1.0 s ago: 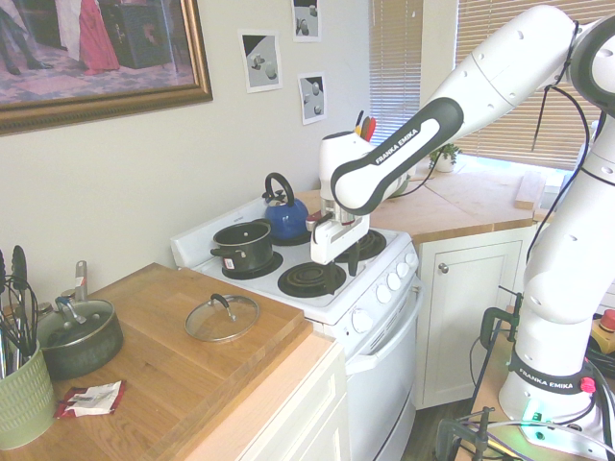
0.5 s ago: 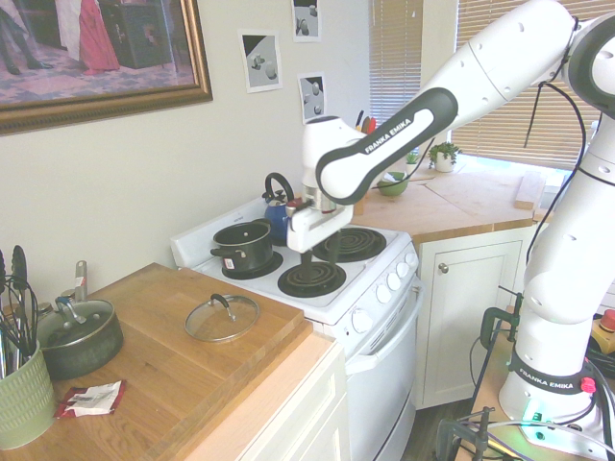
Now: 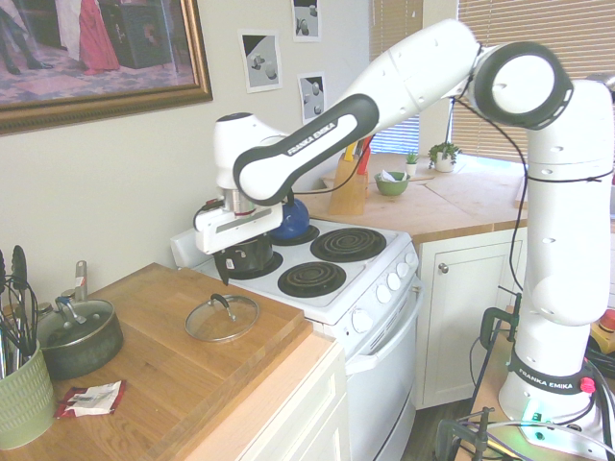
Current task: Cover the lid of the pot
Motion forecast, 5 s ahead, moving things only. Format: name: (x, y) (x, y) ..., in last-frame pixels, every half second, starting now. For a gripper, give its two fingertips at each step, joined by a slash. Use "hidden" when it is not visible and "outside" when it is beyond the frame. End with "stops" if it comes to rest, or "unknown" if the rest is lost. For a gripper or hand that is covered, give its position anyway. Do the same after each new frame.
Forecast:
glass pot lid: (222, 318) (222, 318) (222, 318) (223, 318) (223, 317) (222, 317) (221, 312) (217, 280) (224, 237) (234, 227) (238, 228)
robot gripper: (226, 285)/(262, 268) (207, 309)/(241, 290) (204, 313)/(236, 295) (207, 315)/(231, 303) (211, 314)/(227, 307) (213, 312)/(227, 306) (214, 306)/(225, 302) (210, 274)/(221, 271) (217, 230)/(227, 228) (228, 218)/(235, 216) (232, 219)/(239, 218)

